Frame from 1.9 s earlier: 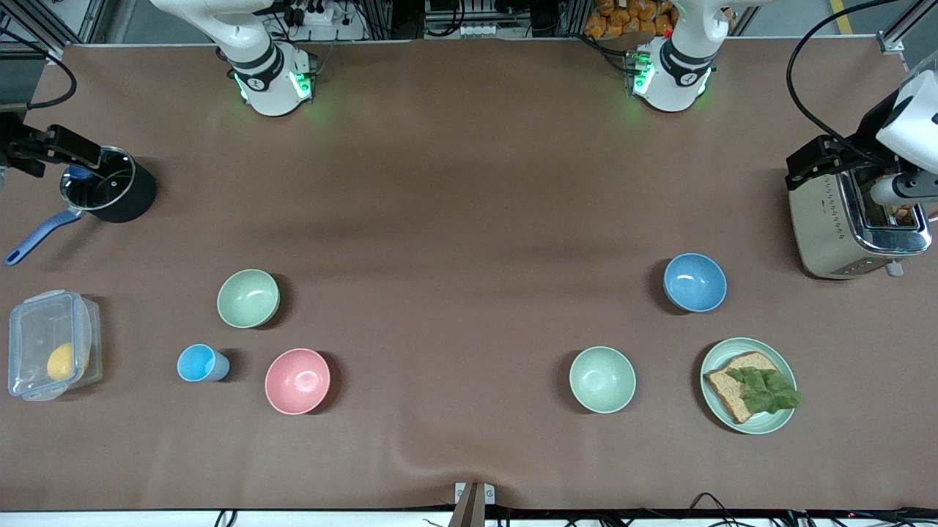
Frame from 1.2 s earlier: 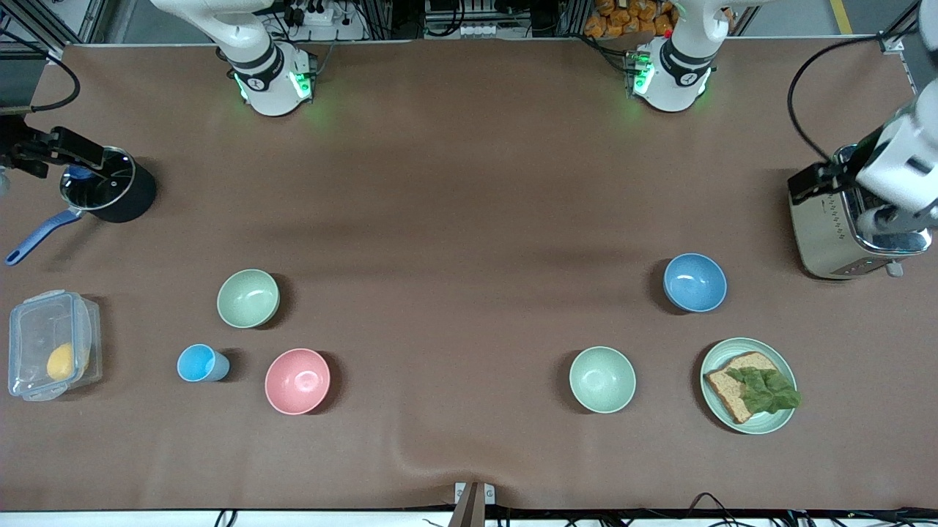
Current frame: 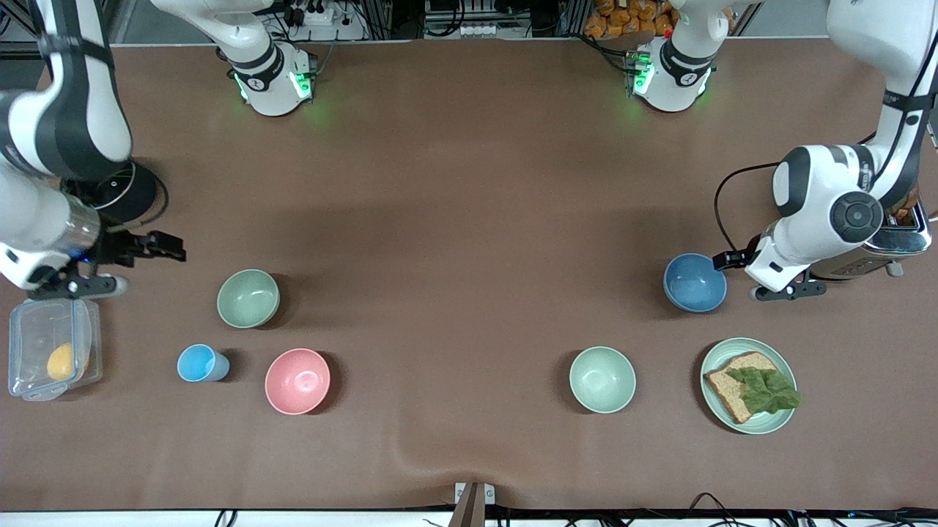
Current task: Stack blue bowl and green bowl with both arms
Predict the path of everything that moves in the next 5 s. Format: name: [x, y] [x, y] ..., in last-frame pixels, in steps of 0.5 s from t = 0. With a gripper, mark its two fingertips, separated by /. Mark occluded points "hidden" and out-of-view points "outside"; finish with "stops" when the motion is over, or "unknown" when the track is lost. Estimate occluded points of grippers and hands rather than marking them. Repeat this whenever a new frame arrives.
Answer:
green bowl: [248, 299] [248, 299] [248, 299] [256, 297] [264, 295] [299, 291] [383, 296] [448, 299] [463, 299] stops
blue bowl: [695, 283] [696, 282] [698, 281] [703, 283] [708, 286] [696, 284] [665, 280] [647, 277] [639, 276] [618, 278] [553, 283]
robot's left gripper: [720, 268]/[757, 263] [720, 277]/[752, 272] [720, 281]/[738, 278] [728, 283]/[730, 282] [736, 290]/[738, 290] [734, 282]/[736, 282] [690, 275]/[693, 274] [679, 273]/[681, 272] [664, 270]/[666, 269] [651, 269]/[654, 269] [579, 275]/[581, 274]
robot's right gripper: [136, 263]/[184, 257] [178, 293]/[218, 287] [207, 297]/[243, 291] [232, 299]/[255, 296] [242, 300]/[246, 300] [277, 298]/[280, 297] [362, 302]/[365, 301] [436, 296]/[440, 296] [440, 296]/[451, 298] [412, 297]/[442, 313] [393, 302]/[413, 332]

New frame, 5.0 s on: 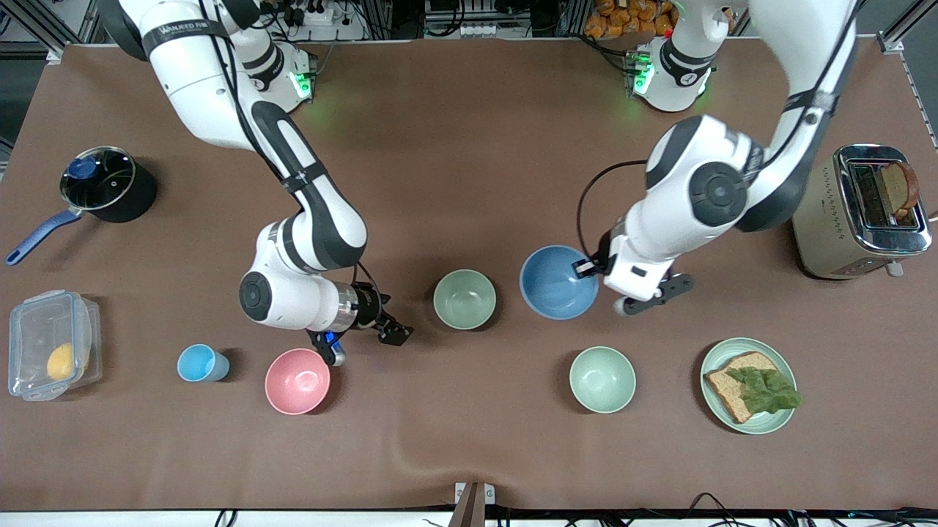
blue bowl: [558, 283] [508, 290] [481, 294] [470, 297] stops
robot's left gripper: [586, 274]/[588, 273] [533, 281]/[535, 280] [504, 283]/[506, 282] [495, 288]/[497, 287] [493, 290]/[495, 289] [488, 287]/[490, 286] [487, 288]/[493, 285] [479, 305]/[508, 290] [594, 313]/[636, 291] [704, 241]/[761, 228] [752, 213]/[812, 204]
robot's right gripper: [390, 302]/[411, 331] [422, 299]/[437, 333] [418, 304]/[431, 338] [418, 304]/[431, 338] [417, 304]/[430, 338] [416, 305]/[430, 338] [416, 305]/[430, 338] [415, 305]/[429, 338] [406, 303]/[425, 334] [386, 304]/[410, 332] [289, 296]/[324, 316]

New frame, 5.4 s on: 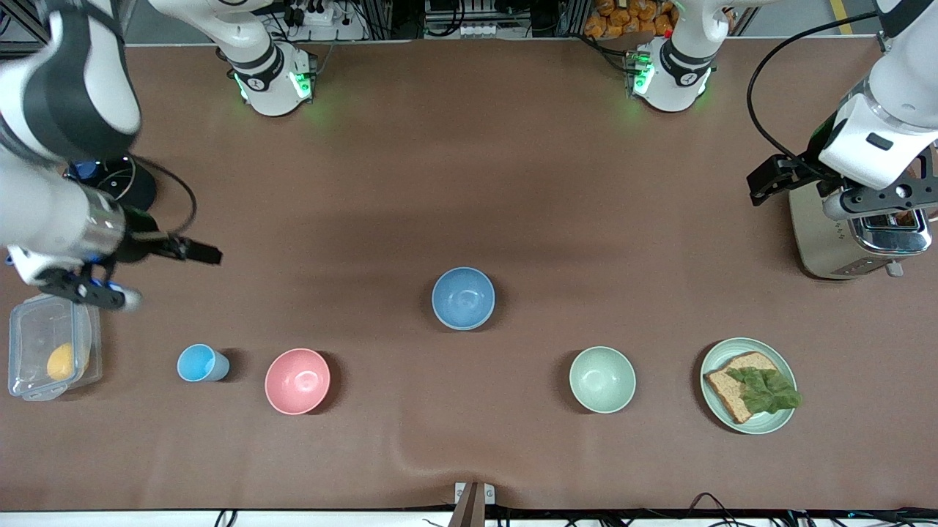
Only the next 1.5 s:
robot's left gripper: [756, 202]/[817, 193] [770, 197]/[832, 192] [788, 186]/[850, 183] [791, 185]/[853, 182]
robot's right gripper: [173, 248]/[219, 259] [82, 199]/[138, 198] [64, 197]/[122, 195] [56, 197]/[114, 195]

